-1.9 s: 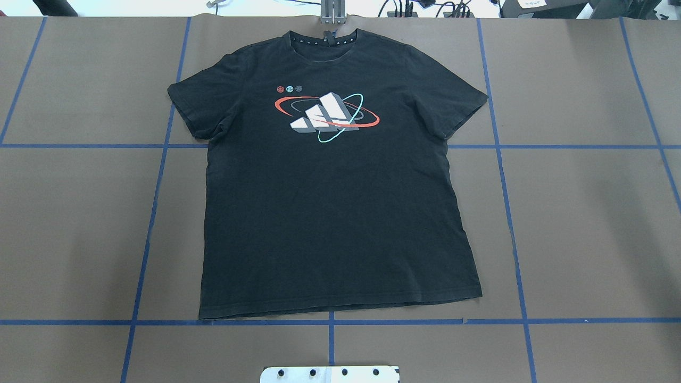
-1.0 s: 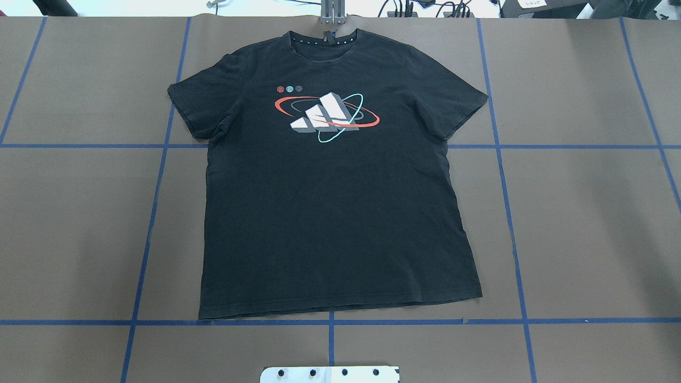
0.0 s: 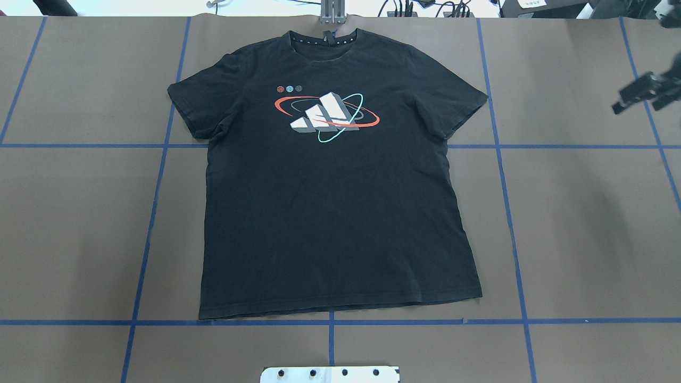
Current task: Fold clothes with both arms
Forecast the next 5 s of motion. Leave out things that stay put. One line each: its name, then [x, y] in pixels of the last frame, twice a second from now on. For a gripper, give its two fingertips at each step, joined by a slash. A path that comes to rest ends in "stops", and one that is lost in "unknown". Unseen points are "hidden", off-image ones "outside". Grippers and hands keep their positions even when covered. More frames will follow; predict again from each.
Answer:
robot's right gripper: [613, 110]/[651, 106] [518, 80]/[554, 89] [477, 76]/[507, 90] [471, 83]/[497, 95] [473, 88]/[496, 99] [475, 89]/[496, 99] [482, 93]/[488, 96] [469, 90]/[469, 90] [420, 90]/[420, 90] [396, 75]/[396, 75] [385, 72]/[389, 74]

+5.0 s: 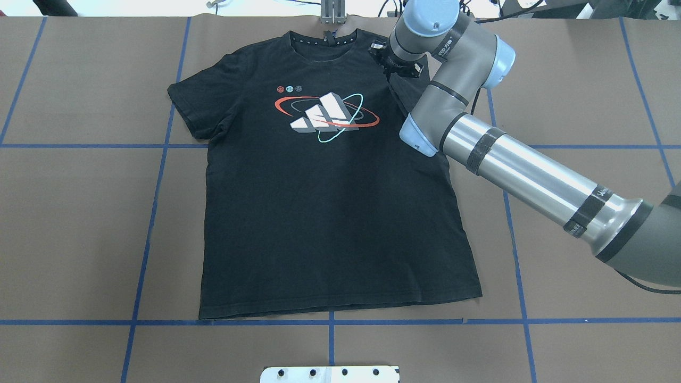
robot's left gripper: outside outside/[17, 115] [89, 93]/[118, 103] [117, 74]/[144, 81] [152, 89]/[176, 87] [161, 90]/[183, 86] [166, 85]/[183, 83] [169, 88]/[184, 86] [173, 89]/[182, 88] [192, 76]/[192, 76] [239, 66]/[239, 65]
robot's right gripper: [387, 72]/[389, 73] [382, 75]/[405, 88] [405, 97]/[439, 116] [428, 116]/[464, 136] [435, 118]/[471, 138] [442, 119]/[478, 138] [446, 121]/[482, 141] stops

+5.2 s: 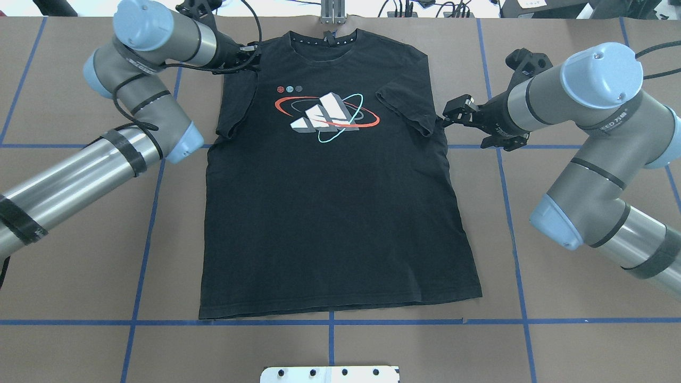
black printed T-shirt: [332, 180] [332, 180] [332, 180] [332, 180] [332, 180] [332, 180] [332, 180] [332, 180] [333, 180] [337, 184] [343, 191]
robot's left gripper: [258, 68]/[259, 68] [265, 77]/[280, 71] [256, 87]/[286, 74] [247, 94]/[277, 80] [246, 93]/[276, 79] [244, 93]/[275, 79] [241, 95]/[271, 81] [237, 96]/[267, 82] [221, 106]/[250, 93] [182, 171]/[213, 160] [185, 273]/[219, 256]
robot's right gripper: [446, 124]/[481, 143] [446, 123]/[481, 143] [455, 155]/[489, 179] [480, 238]/[514, 264] [472, 279]/[503, 304] [470, 288]/[500, 310] [471, 290]/[495, 308] [480, 295]/[482, 297] [482, 288]/[482, 288] [494, 305]/[495, 305] [504, 325]/[504, 325]

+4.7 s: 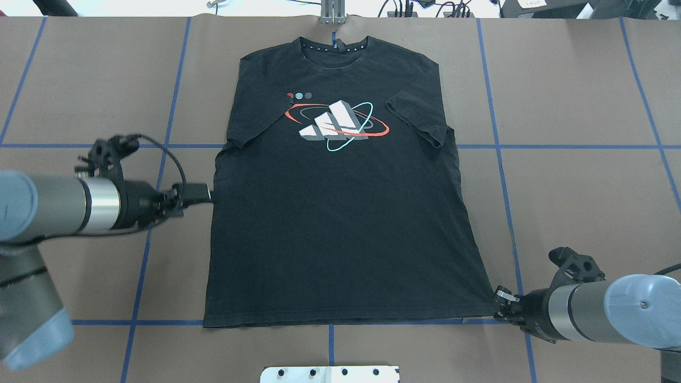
black printed T-shirt: [342, 189] [344, 193] [347, 196] [347, 196] [347, 196] [347, 196] [347, 199] [346, 207] [347, 210] [347, 193] [344, 163]
robot's left gripper: [185, 212]/[217, 199] [186, 298]/[220, 281] [191, 336]/[223, 318] [197, 337]/[221, 325] [202, 337]/[223, 325] [205, 335]/[221, 327] [214, 329]/[214, 329] [198, 338]/[199, 338] [194, 339]/[195, 339] [203, 289]/[203, 289] [195, 191]/[195, 190]
robot's right gripper: [498, 315]/[499, 315] [505, 327]/[505, 327] [504, 328]/[504, 328] [503, 328]/[503, 328] [502, 327]/[502, 327] [502, 327]/[502, 327] [502, 327]/[502, 327] [511, 330]/[511, 330] [521, 329]/[521, 329] [533, 275]/[534, 275] [518, 197]/[519, 197]

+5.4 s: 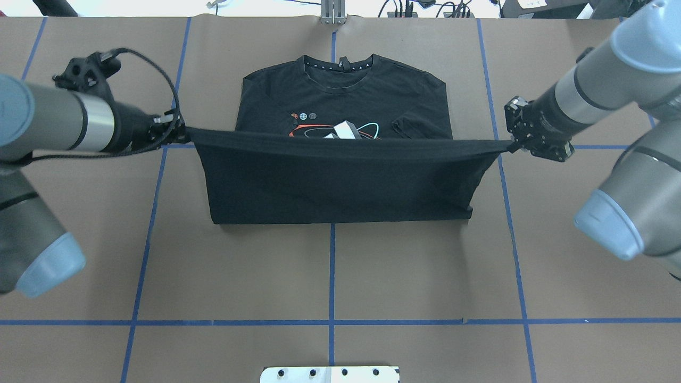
black printed T-shirt: [342, 146] [339, 136] [335, 131] [335, 128] [336, 128] [336, 128] [336, 128] [336, 128] [336, 128] [336, 128] [342, 134]
robot's left gripper: [188, 138]/[188, 138] [197, 87]/[197, 87] [203, 71]/[203, 71] [208, 67]/[208, 66] [207, 68]/[212, 65] [205, 67]/[219, 59] stops
robot's right gripper: [512, 150]/[512, 150] [496, 113]/[496, 113] [478, 95]/[478, 95] [468, 86]/[468, 87] [457, 78]/[459, 80] [439, 69]/[463, 89] [448, 128]/[475, 153] [438, 158]/[464, 182] [435, 166]/[460, 188] [443, 175]/[448, 179] [451, 179]/[451, 180]

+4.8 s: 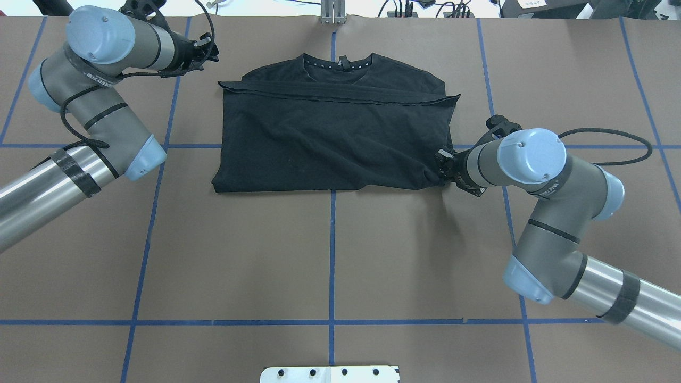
black printed T-shirt: [336, 128] [356, 151] [388, 206] [393, 224] [399, 242] [402, 254] [402, 254] [402, 254] [402, 254] [394, 247] [371, 219]
robot's left gripper: [203, 66]/[217, 58] [204, 64]/[218, 56] [210, 73]/[225, 64] [223, 95]/[239, 84] [234, 153]/[250, 142] [246, 193]/[264, 184] [250, 215]/[267, 207] [252, 220]/[265, 214] [260, 217]/[260, 216] [258, 199]/[259, 199] [257, 121]/[257, 121]
robot's right gripper: [445, 176]/[445, 176] [473, 202]/[474, 202] [459, 325]/[460, 325] outside [449, 296]/[484, 323] [447, 210]/[482, 246] [446, 188]/[479, 224] [449, 185]/[481, 221] [451, 183]/[483, 219] [454, 180]/[486, 217] [456, 177]/[488, 214]

